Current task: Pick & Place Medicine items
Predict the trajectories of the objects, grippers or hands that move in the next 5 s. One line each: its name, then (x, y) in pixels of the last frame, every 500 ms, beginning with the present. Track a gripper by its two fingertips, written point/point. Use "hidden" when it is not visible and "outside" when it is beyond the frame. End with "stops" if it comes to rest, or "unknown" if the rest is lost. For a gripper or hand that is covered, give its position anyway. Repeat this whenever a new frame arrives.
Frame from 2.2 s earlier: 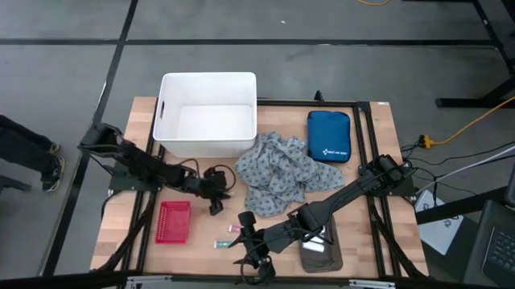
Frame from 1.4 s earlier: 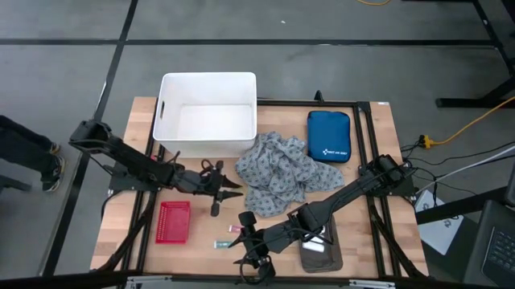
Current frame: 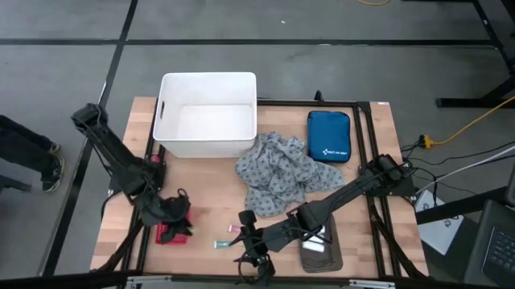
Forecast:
robot's left gripper: (190, 232)/(190, 235) (169, 237)/(169, 240) (169, 231)/(168, 238) (179, 231)/(176, 241) (205, 220)/(202, 232) (228, 219)/(226, 228) (229, 236)/(228, 246) (222, 241)/(222, 251) (220, 240)/(220, 250) (219, 241)/(219, 247) (216, 246)/(216, 250)
robot's right gripper: (234, 260)/(229, 245) (228, 249)/(224, 234) stops

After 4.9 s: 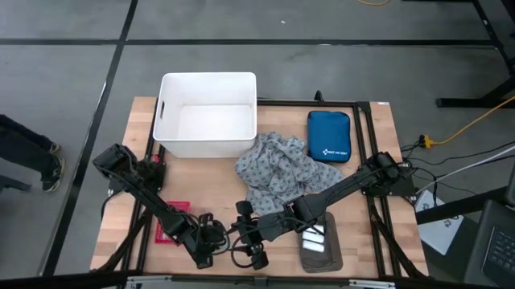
green tube: (221, 244) hidden (208, 249) (207, 248) (205, 244) (177, 228) (170, 224) stops
robot's left gripper: (217, 245)/(217, 249) (206, 250)/(206, 254) (202, 245)/(203, 250) (204, 243)/(204, 249) (209, 247)/(208, 251) (173, 223)/(174, 226) (164, 223)/(165, 228) (175, 218)/(177, 228) (201, 221)/(201, 232) (234, 220)/(233, 230) (239, 220)/(237, 230)
robot's right gripper: (228, 249)/(225, 234) (228, 249)/(225, 234) (228, 249)/(225, 234) (228, 249)/(225, 234) (228, 249)/(225, 234) (228, 249)/(225, 234) (228, 249)/(225, 234) (228, 249)/(225, 234) (238, 254)/(234, 238) (269, 230)/(272, 214) (313, 241)/(306, 225)

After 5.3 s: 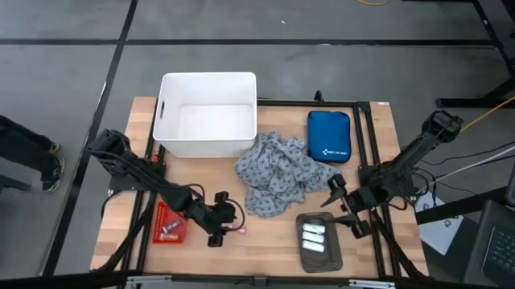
pink tube: (237, 230) (237, 230) (237, 230) (216, 231) (177, 226) (168, 219) (171, 218) (173, 218) hidden hidden hidden
robot's left gripper: (236, 220)/(234, 230) (237, 225)/(236, 234) (234, 229)/(233, 235) (216, 234)/(215, 239) (174, 222)/(175, 227) (157, 217)/(158, 222) (161, 213)/(164, 222) (176, 210)/(178, 221) (185, 210)/(188, 220) (203, 208)/(206, 219) (226, 215)/(227, 227)
robot's right gripper: (328, 221)/(321, 207) (331, 222)/(323, 208) (330, 223)/(323, 209) (329, 223)/(322, 209) (329, 223)/(322, 210) (329, 224)/(321, 210) (329, 224)/(321, 210) (325, 219)/(319, 205) (324, 218)/(318, 204) (321, 212)/(317, 199) (320, 210)/(316, 196)

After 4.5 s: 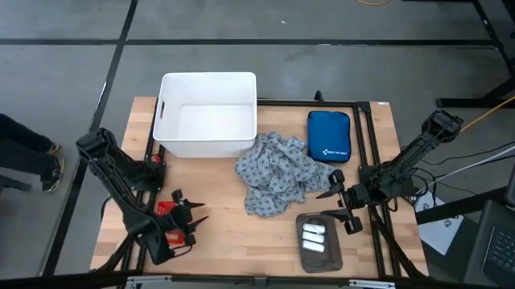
robot's left gripper: (203, 208)/(206, 219) (226, 215)/(227, 227) (246, 238)/(242, 250) (258, 231)/(254, 242) (265, 220)/(260, 231) (272, 189)/(270, 200) (274, 184)/(274, 195) (261, 171)/(265, 182) (252, 167)/(257, 178) (248, 169)/(254, 182) (254, 169)/(259, 181)
robot's right gripper: (321, 212)/(317, 199) (320, 210)/(316, 196) (332, 231)/(323, 218) (331, 231)/(323, 217) (346, 243)/(335, 230) (321, 203)/(319, 189) (309, 177)/(312, 165) (303, 177)/(305, 164) (303, 178)/(304, 165) (302, 183)/(303, 170) (302, 184)/(301, 171)

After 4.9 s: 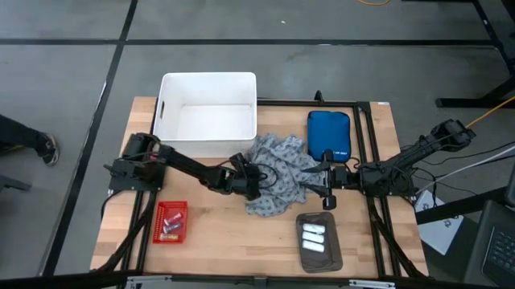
grey patterned hospital gown: (283, 173) (288, 176) (284, 172) (273, 159) (258, 131) (230, 98) (206, 85) (209, 90) (218, 102) (222, 108) (224, 109)
robot's left gripper: (253, 169)/(258, 181) (261, 180)/(261, 181) (272, 173)/(272, 173) (262, 148)/(262, 148) (245, 115)/(245, 115) (212, 81)/(212, 81) (172, 55)/(172, 55) (183, 52)/(183, 52) (197, 70)/(197, 70) (206, 97)/(206, 97) (208, 103)/(211, 106)

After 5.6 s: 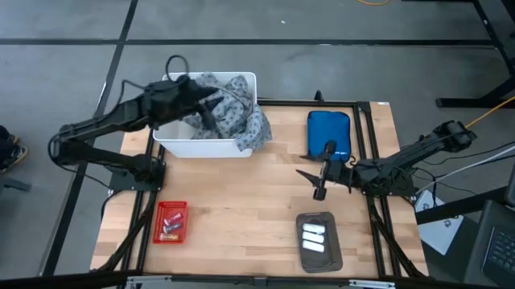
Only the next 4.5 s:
robot's left gripper: (218, 90)/(223, 96) (245, 130)/(246, 140) (246, 154)/(248, 165) (244, 159)/(246, 170) (244, 159)/(246, 171) (244, 160)/(246, 171) (242, 169)/(243, 180) (241, 171)/(241, 182) (241, 172)/(241, 184) (239, 175)/(240, 187)
robot's right gripper: (297, 170)/(300, 157) (277, 160)/(280, 149) (264, 150)/(270, 136) (265, 143)/(272, 130) (266, 140)/(271, 130) (268, 136)/(268, 136) (274, 121)/(274, 121) (267, 96)/(267, 96) (217, 92)/(217, 92) (202, 95)/(202, 94)

